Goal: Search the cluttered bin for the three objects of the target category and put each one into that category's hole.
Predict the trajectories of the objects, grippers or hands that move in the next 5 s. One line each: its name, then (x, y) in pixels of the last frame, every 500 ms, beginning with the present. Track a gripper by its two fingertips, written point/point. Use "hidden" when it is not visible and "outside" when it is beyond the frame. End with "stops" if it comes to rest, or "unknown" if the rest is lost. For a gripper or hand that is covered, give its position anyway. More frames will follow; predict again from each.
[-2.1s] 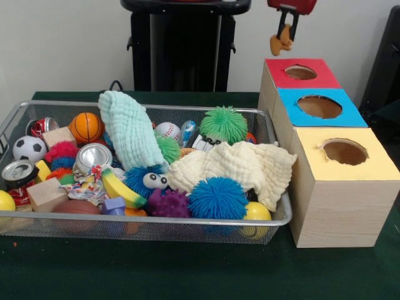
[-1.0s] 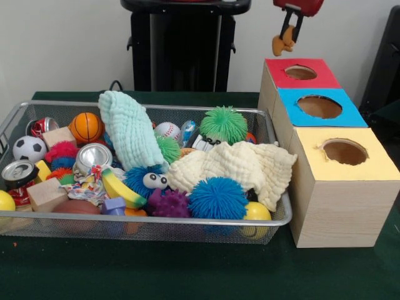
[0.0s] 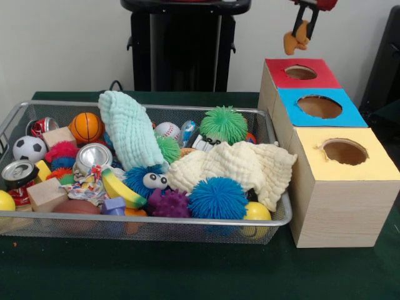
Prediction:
brown plush animal: (296, 39) (292, 53) (295, 68) (306, 73) (314, 70) (315, 68) (305, 71) hidden hidden hidden hidden
gripper: (300, 39)/(297, 38) (295, 53)/(293, 52) (297, 70)/(295, 70) (313, 75)/(311, 75) (318, 71)/(316, 71) (319, 68)/(317, 68) (318, 71)/(299, 65) (304, 60)/(286, 52) (286, 39)/(267, 30) (233, 55)/(214, 46) (235, 102)/(214, 94)

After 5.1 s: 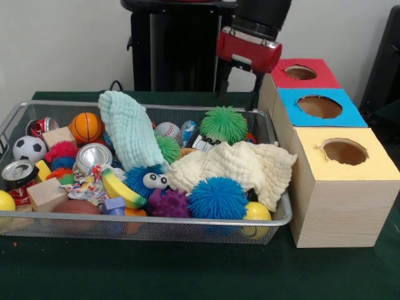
cream cloth: (234, 170) (234, 170) (234, 170) (234, 170) (236, 168) (235, 168) (236, 172) (232, 169) (190, 148) (114, 124) (76, 126)
purple toy block: hidden hidden hidden hidden (238, 145) (229, 143) (218, 161) (216, 149) (181, 99) (119, 50) (79, 49)
gripper: (241, 108)/(220, 100) (258, 130)/(238, 123) (238, 154)/(219, 147) (234, 159)/(214, 153) (232, 149)/(209, 143) (221, 150)/(198, 145) (211, 171)/(210, 171) (214, 170)/(213, 170) (175, 113)/(175, 113) (97, 45)/(96, 44) (48, 52)/(47, 52)

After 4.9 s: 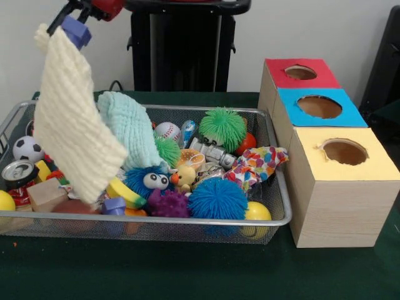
cream cloth: (74, 119) (79, 143) (83, 155) stops
purple toy block: (75, 34) (90, 84) (108, 114) (122, 123) (129, 126) stops
gripper: (53, 38)/(52, 38) (59, 93)/(59, 92) (112, 120)/(90, 114) (126, 109)/(103, 102) (154, 104)/(130, 99) (179, 110)/(154, 107) (194, 115)/(168, 112) (203, 136)/(178, 134) (187, 161)/(163, 159) (183, 172)/(161, 170) (207, 167)/(184, 166)

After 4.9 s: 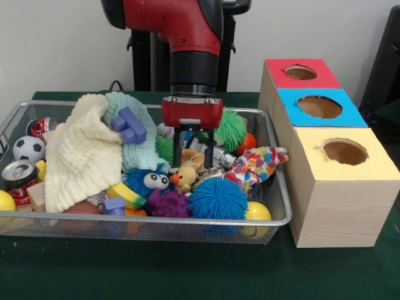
gripper: (201, 168)/(178, 167) (216, 167)/(193, 166) (213, 171)/(191, 171) (210, 169)/(187, 168) (198, 151)/(175, 147) (199, 146)/(176, 142) (214, 161)/(192, 159) (204, 164)/(183, 161) (190, 159)/(167, 155) (178, 160)/(156, 155) (183, 165)/(161, 161)

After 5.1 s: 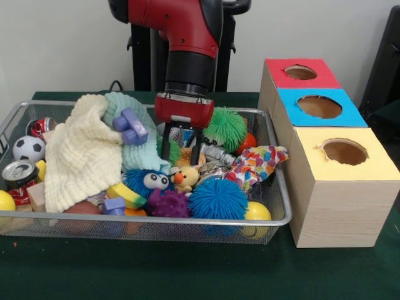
toy hamburger: (189, 161) (189, 161) (189, 161) (190, 161) (194, 163) (198, 165) stops
polka-dot wrapper: (255, 167) (255, 167) (255, 167) (256, 167) (260, 166) (263, 166) stops
gripper: (187, 164)/(165, 161) (206, 157)/(183, 155) (193, 162)/(171, 159) (193, 173)/(172, 171) (205, 175)/(183, 174) (212, 175)/(212, 175) (213, 171)/(213, 171) (211, 130)/(211, 130) (195, 109)/(195, 109) (172, 120)/(149, 113) (186, 134)/(163, 129)

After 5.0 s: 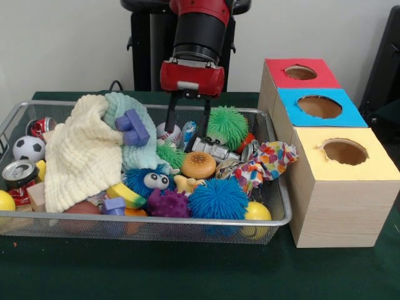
yellow plush duck: (189, 186) (189, 186) (189, 186) (189, 186) (189, 188) (189, 188) (189, 189) (188, 190) (186, 188) (183, 183) (196, 164)
toy hamburger: (199, 166) (199, 166) (199, 166) (199, 167) (197, 167) (197, 167) (197, 167) (197, 168) (200, 165) (199, 165) (195, 173)
gripper: (197, 135)/(174, 132) (218, 141)/(194, 139) (214, 153)/(193, 152) (216, 158)/(195, 157) (209, 160)/(187, 158) (207, 163)/(185, 161) (214, 185)/(192, 184) (213, 192)/(191, 191) (203, 185)/(191, 183) (188, 181)/(188, 181) (207, 154)/(207, 154)

